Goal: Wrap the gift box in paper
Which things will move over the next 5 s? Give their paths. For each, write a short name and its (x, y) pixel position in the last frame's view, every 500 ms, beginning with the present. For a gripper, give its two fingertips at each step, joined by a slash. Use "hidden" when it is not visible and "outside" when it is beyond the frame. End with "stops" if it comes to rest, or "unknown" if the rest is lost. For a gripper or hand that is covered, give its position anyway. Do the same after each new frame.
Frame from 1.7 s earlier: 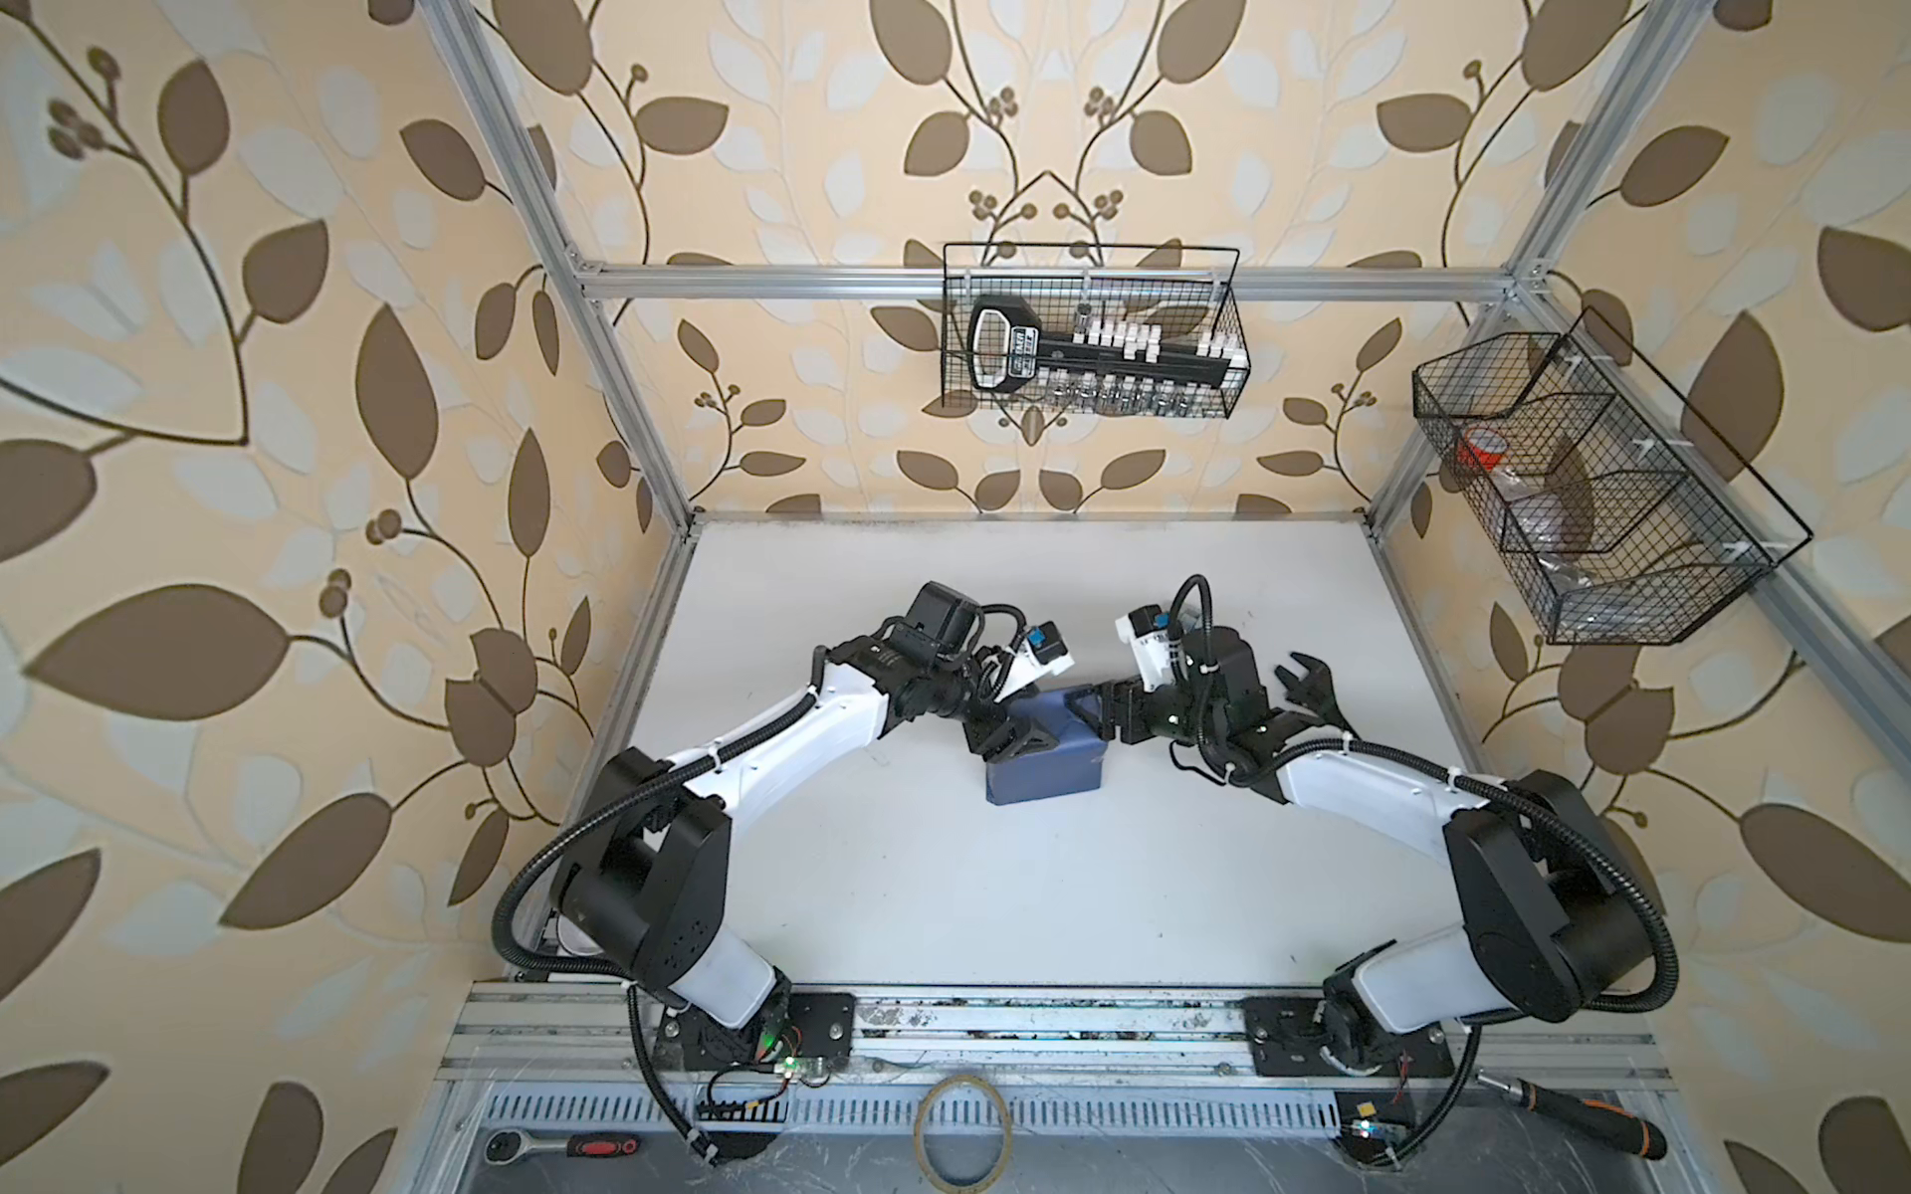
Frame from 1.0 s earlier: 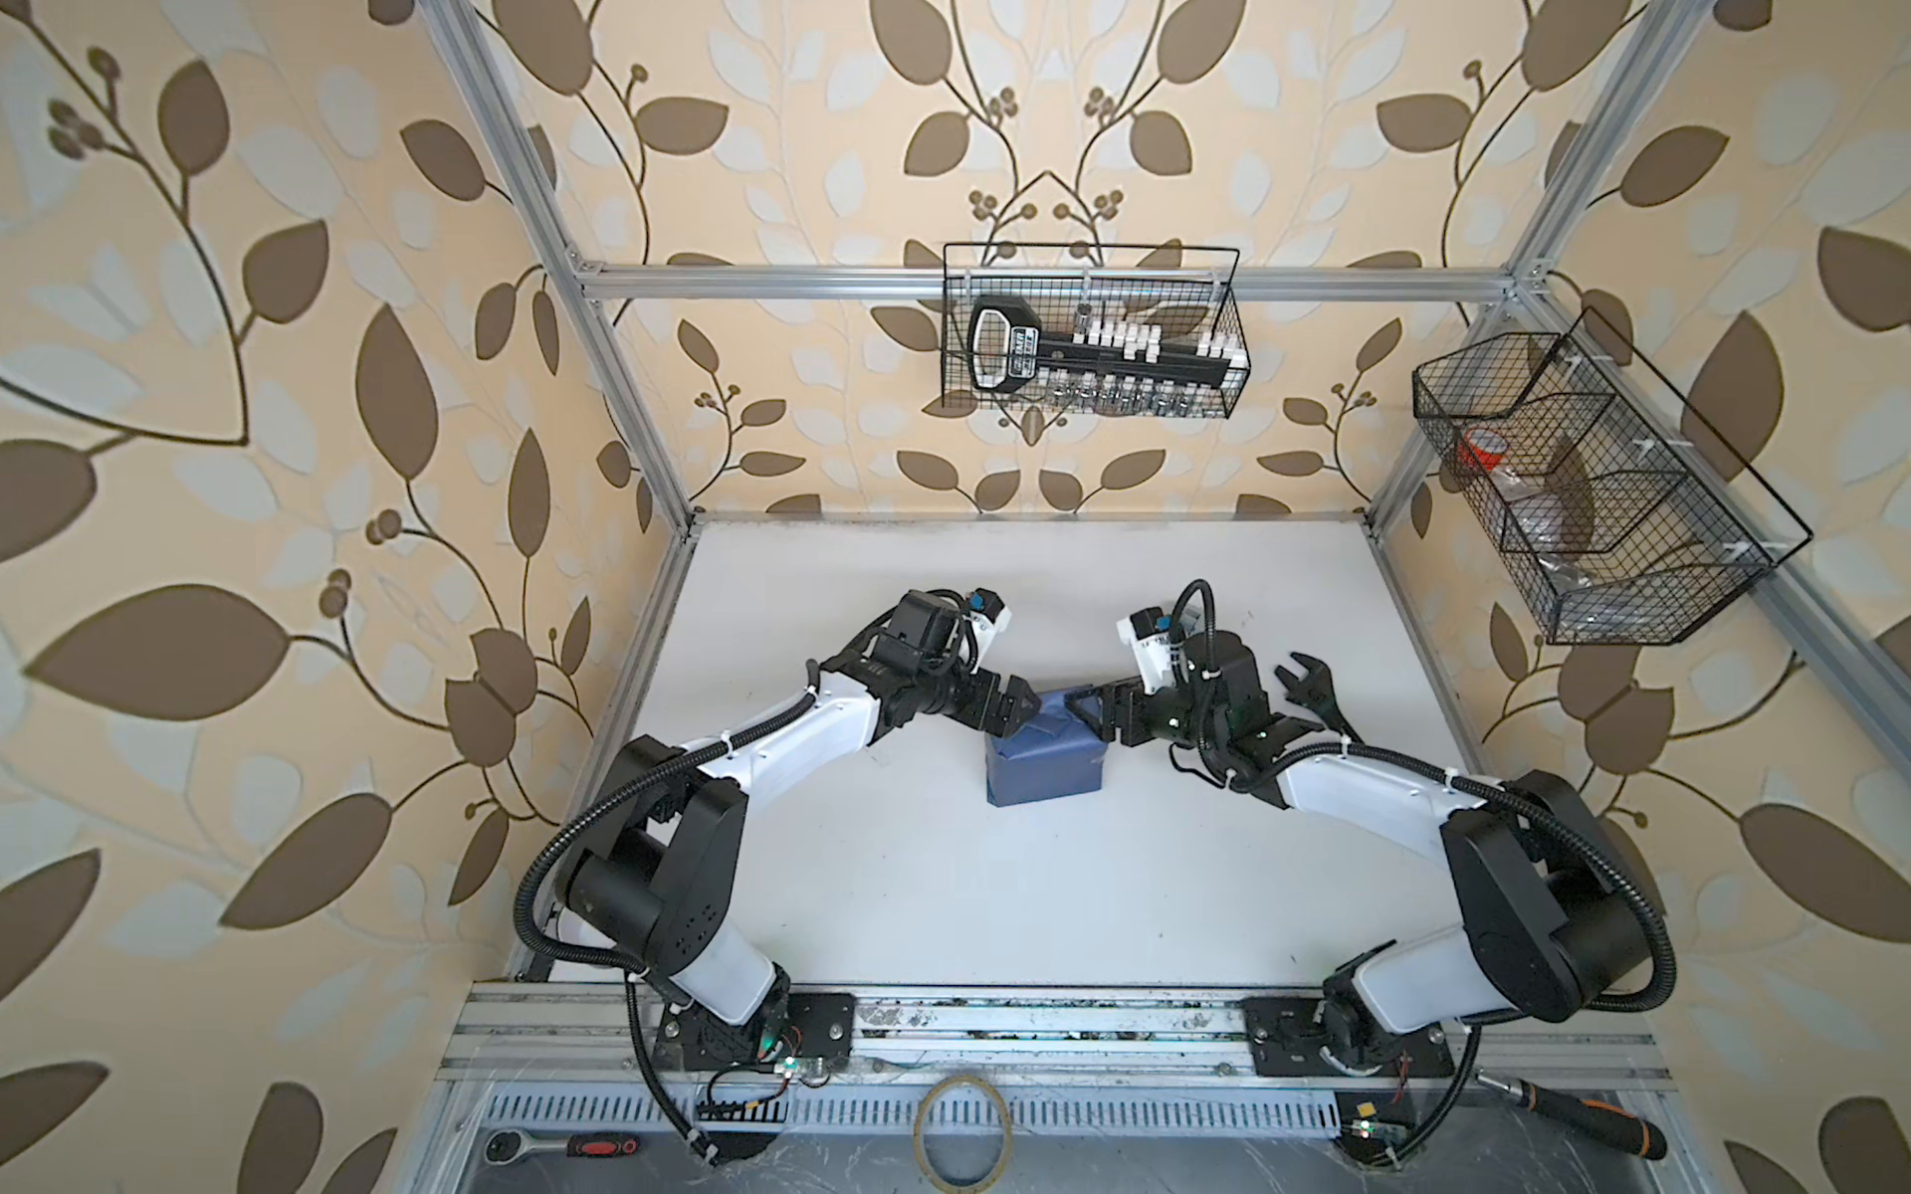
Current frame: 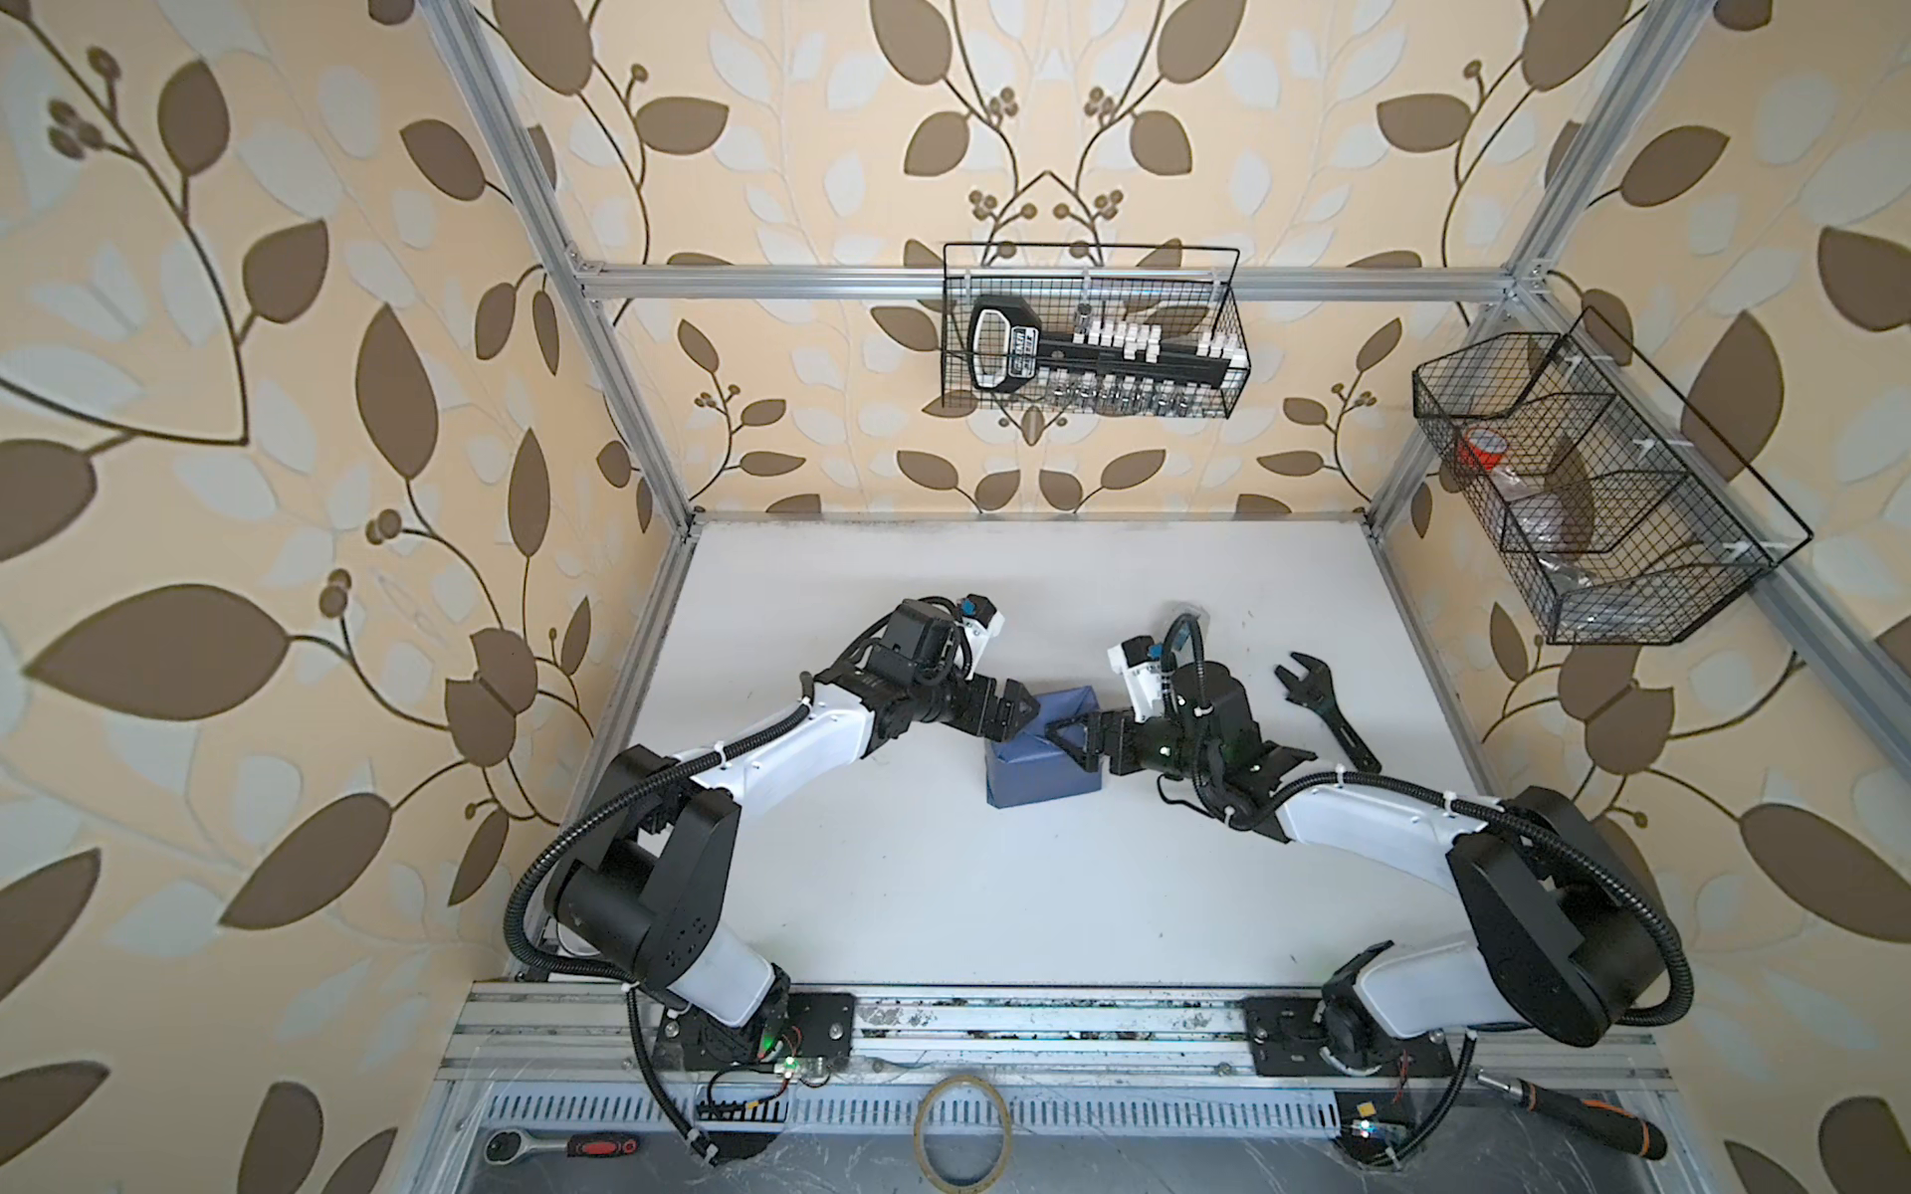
robot's left gripper: (977, 689)/(1036, 709) (976, 711)/(1034, 717) (966, 720)/(1021, 722) (971, 719)/(1021, 721) (971, 719)/(1021, 721) (971, 719)/(1021, 721) (970, 722)/(1023, 720) (978, 732)/(1028, 726) stops
robot's right gripper: (1049, 731)/(1090, 725) (1048, 731)/(1088, 724) (1047, 730)/(1088, 723) (1063, 709)/(1103, 705) (1088, 690)/(1129, 690) (1047, 729)/(1099, 722) (1043, 730)/(1094, 720) (1043, 729)/(1094, 719) (1072, 702)/(1120, 701) (1177, 653)/(1204, 674) (1175, 642)/(1189, 655)

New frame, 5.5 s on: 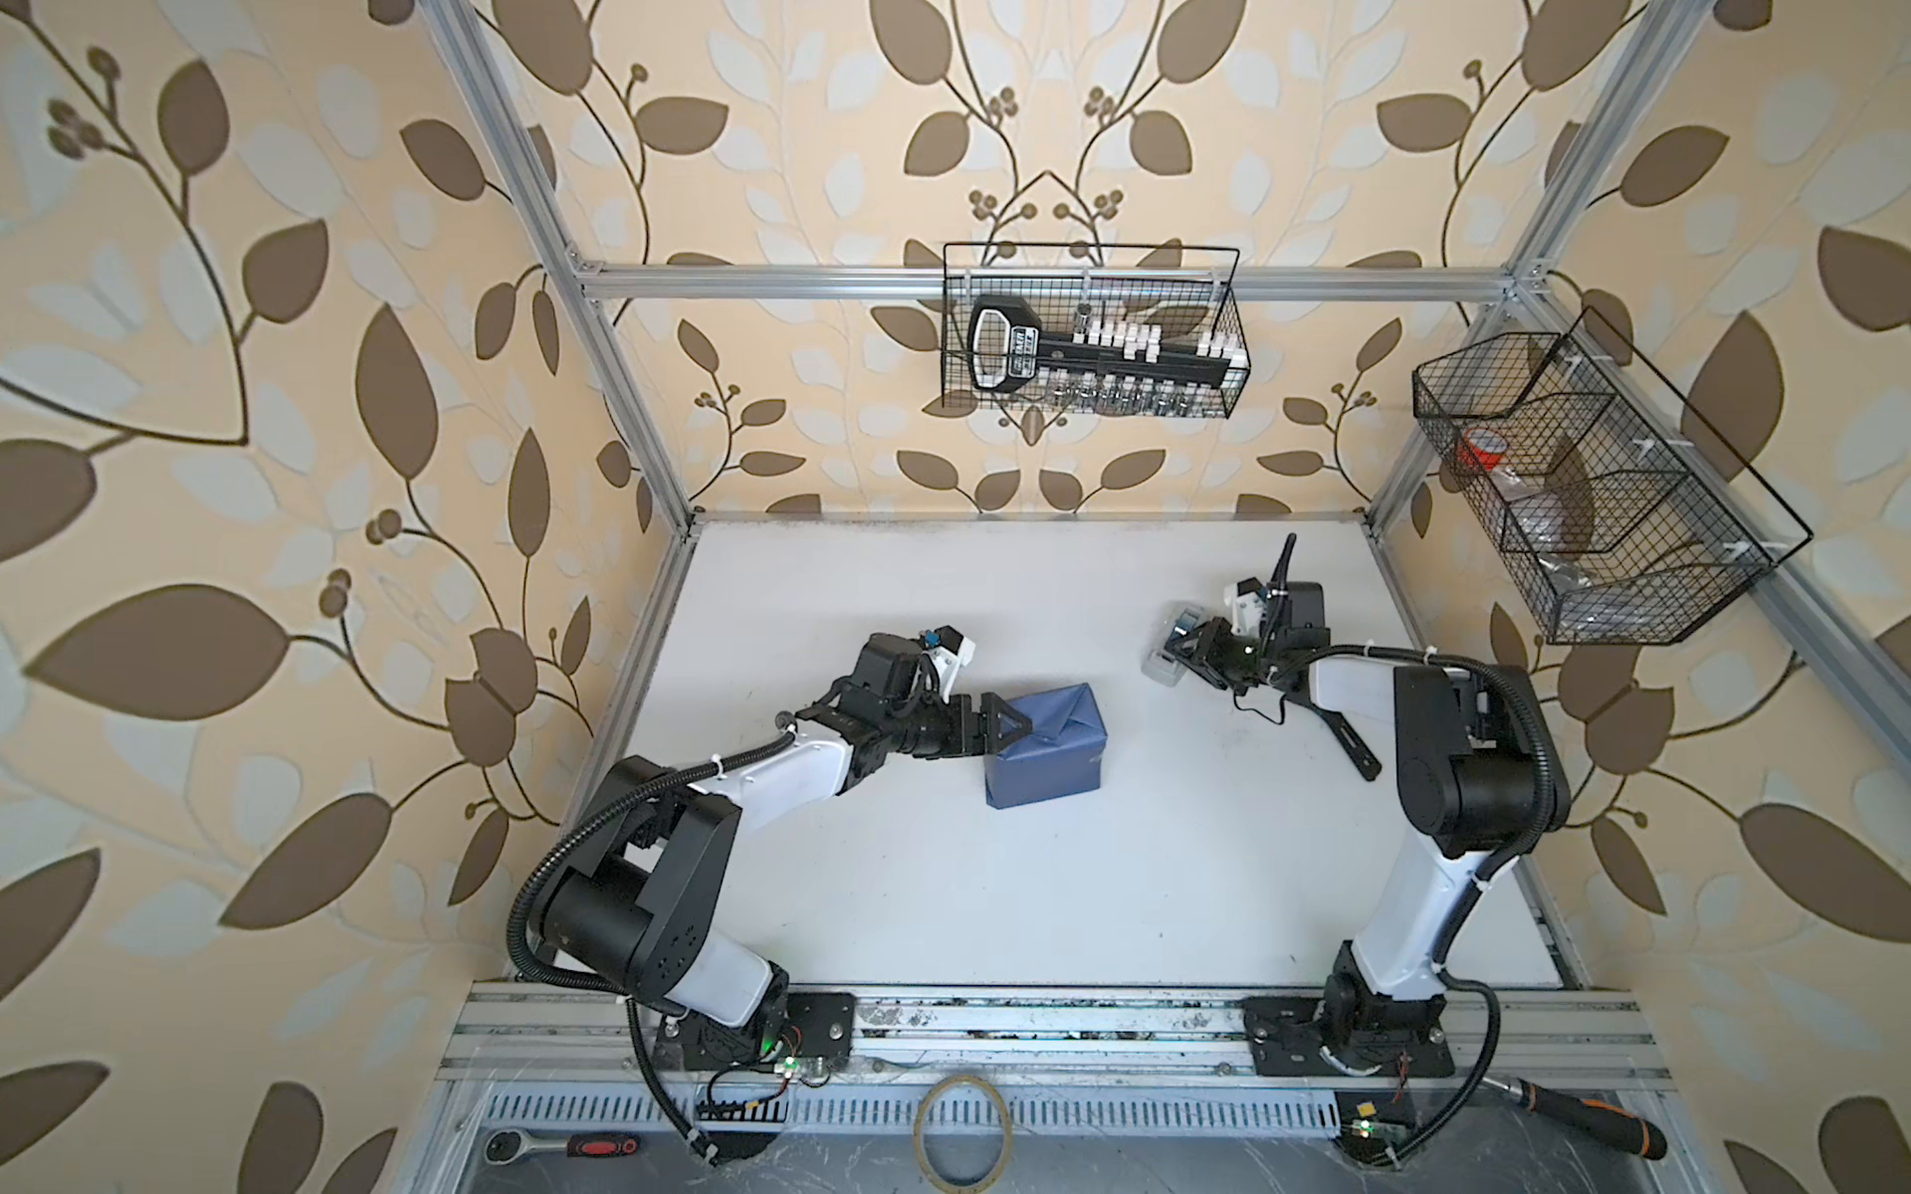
piece of clear tape: (1167, 651) (1167, 651) (1167, 649) (1169, 639) (1166, 640) (1155, 664) (1153, 676) (1157, 678) (1163, 688) (1165, 676) (1084, 719)
robot's right gripper: (1169, 644)/(1179, 654) (1167, 643)/(1172, 650) (1170, 646)/(1171, 647) (1171, 642)/(1171, 643) (1168, 637)/(1168, 639) (1152, 664)/(1152, 666) (1153, 679)/(1154, 681) (1163, 681)/(1164, 682) (1169, 693)/(1170, 695) (1178, 683)/(1179, 685) (1089, 720)/(1090, 720)

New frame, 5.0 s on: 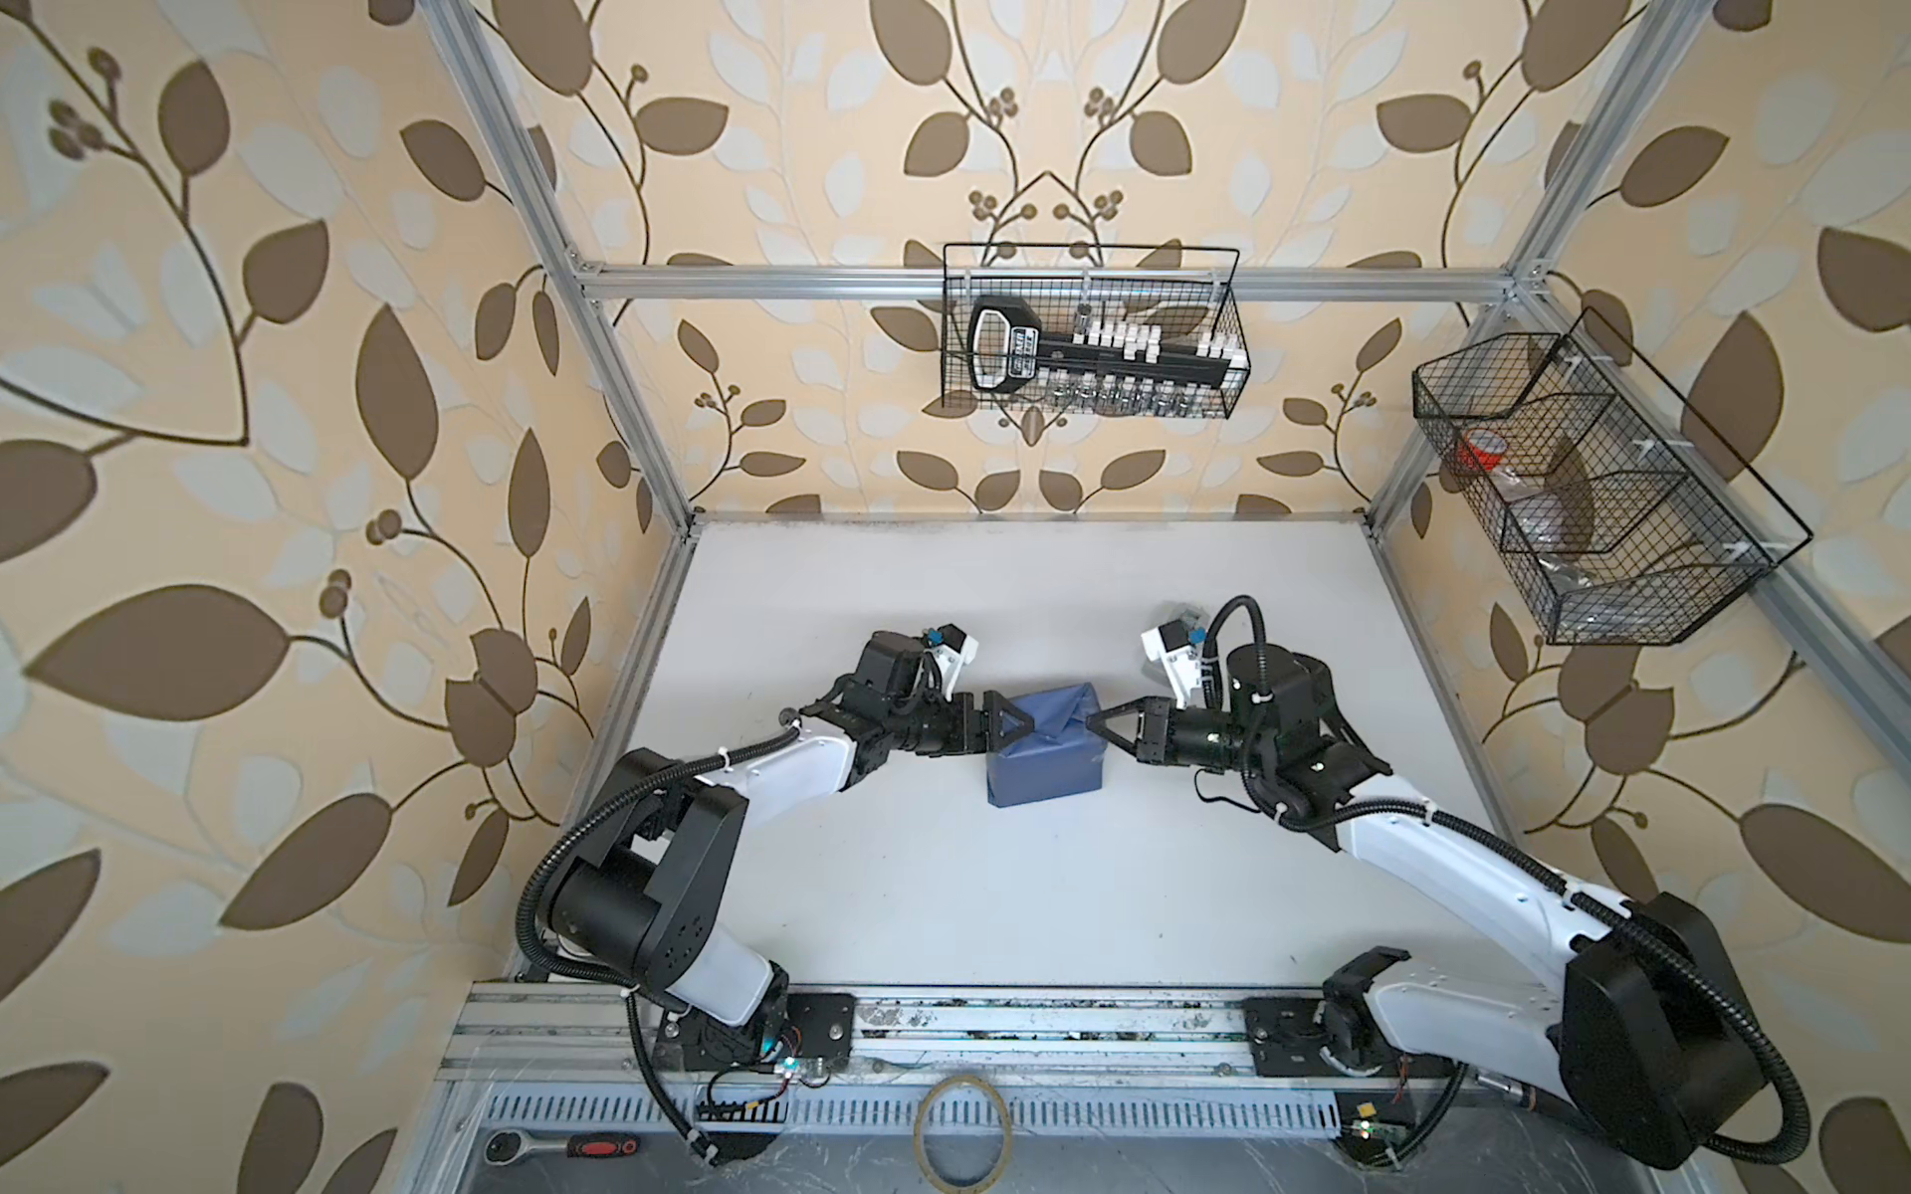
piece of clear tape: (1084, 719) (1069, 740) (1060, 743) stops
robot's right gripper: (1089, 720)/(1090, 720) (1066, 742)/(1067, 743) stops

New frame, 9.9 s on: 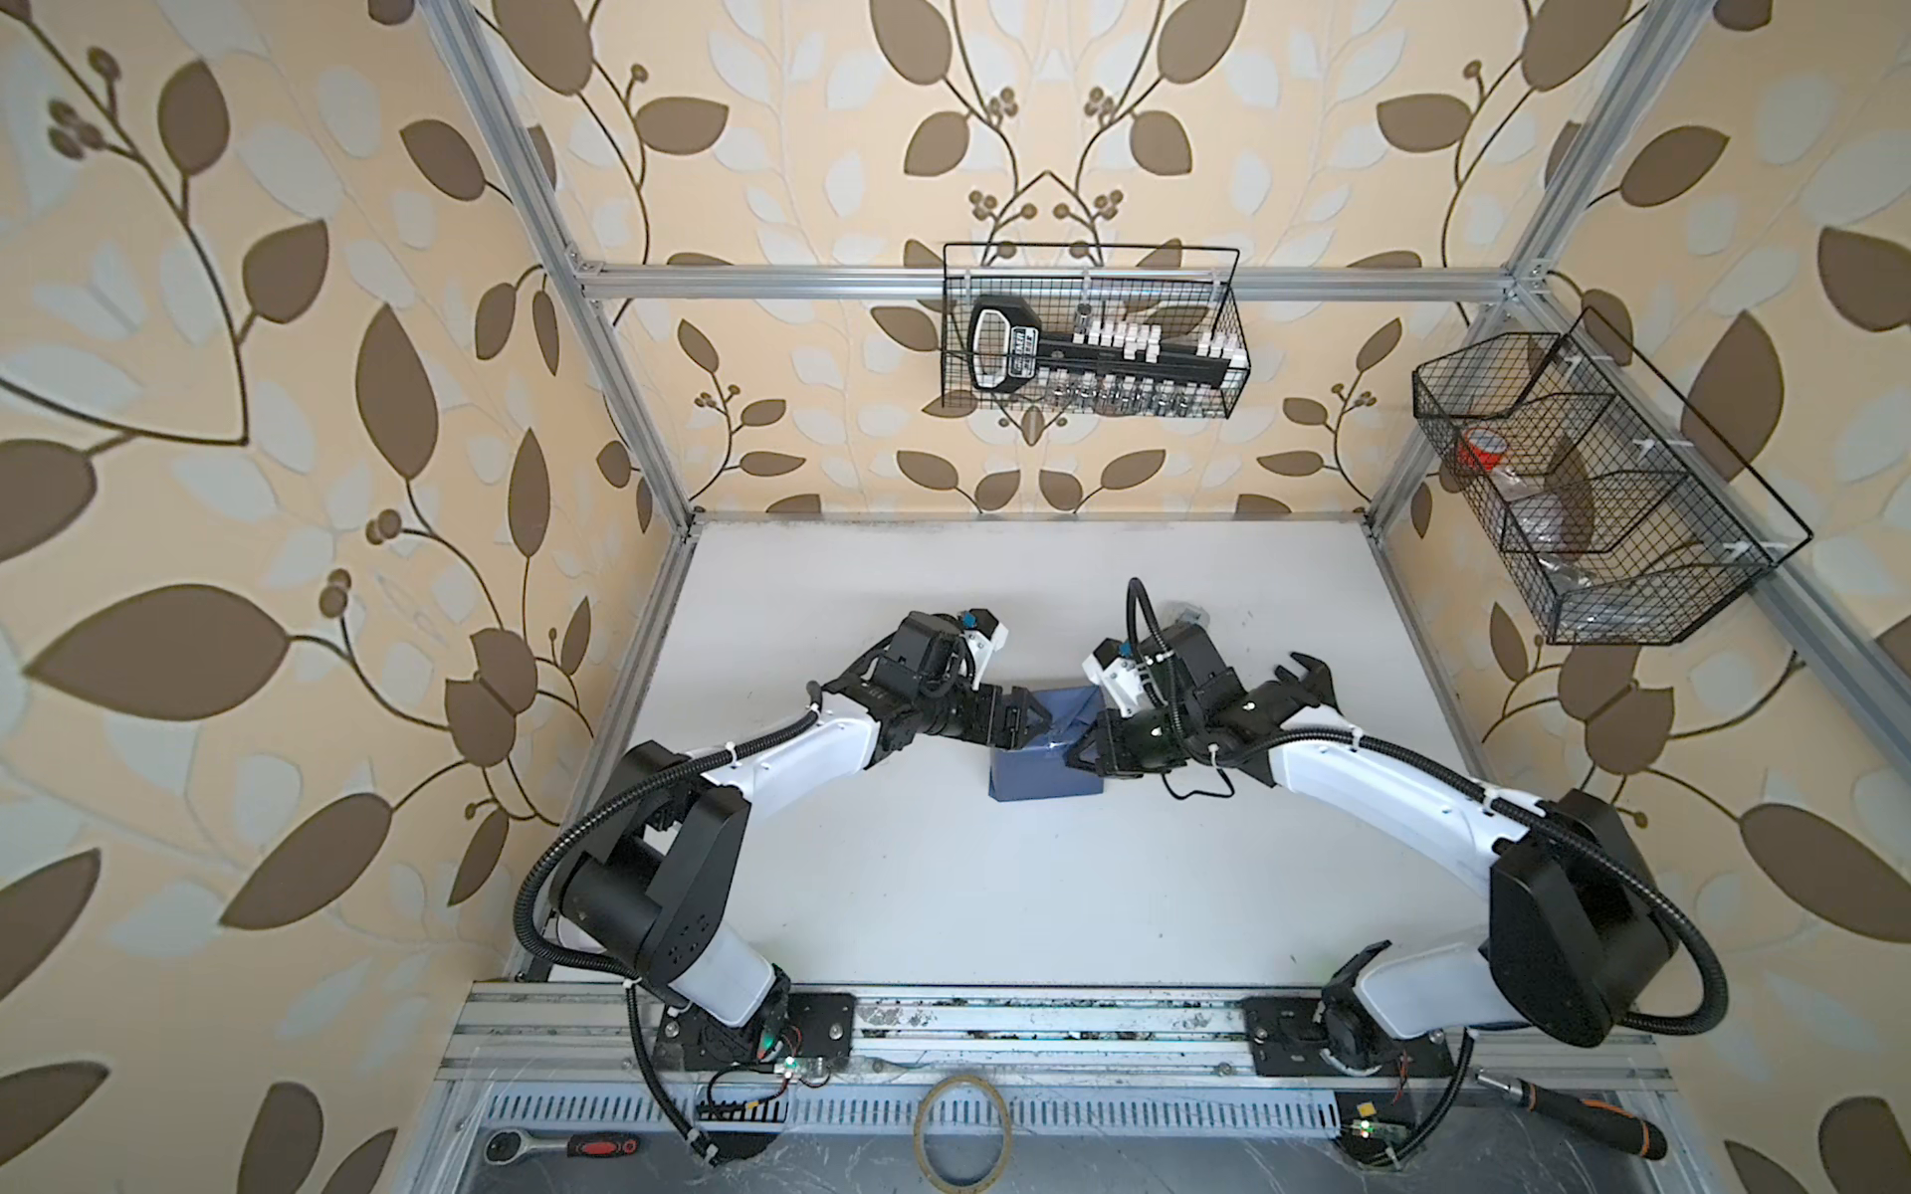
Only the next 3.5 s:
gift box in blue paper: (1048, 743) (1048, 743) (1043, 724) (1031, 682) (1025, 663) stops
piece of clear tape: (1048, 734) (1050, 734) (1047, 727) (1039, 712) stops
robot's left gripper: (993, 712)/(1048, 721) (994, 654)/(1056, 662) (927, 709)/(995, 716) (895, 714)/(967, 718) (796, 674)/(880, 670) (764, 721)/(840, 718) (774, 708)/(844, 704) (779, 705)/(849, 703)
robot's right gripper: (1065, 760)/(1067, 760) (1106, 779)/(1115, 777) (1050, 752)/(1056, 750) (1065, 663)/(1075, 662) (1221, 623)/(1300, 631) (1275, 713)/(1356, 732) (1265, 684)/(1344, 697) (1260, 685)/(1339, 697)

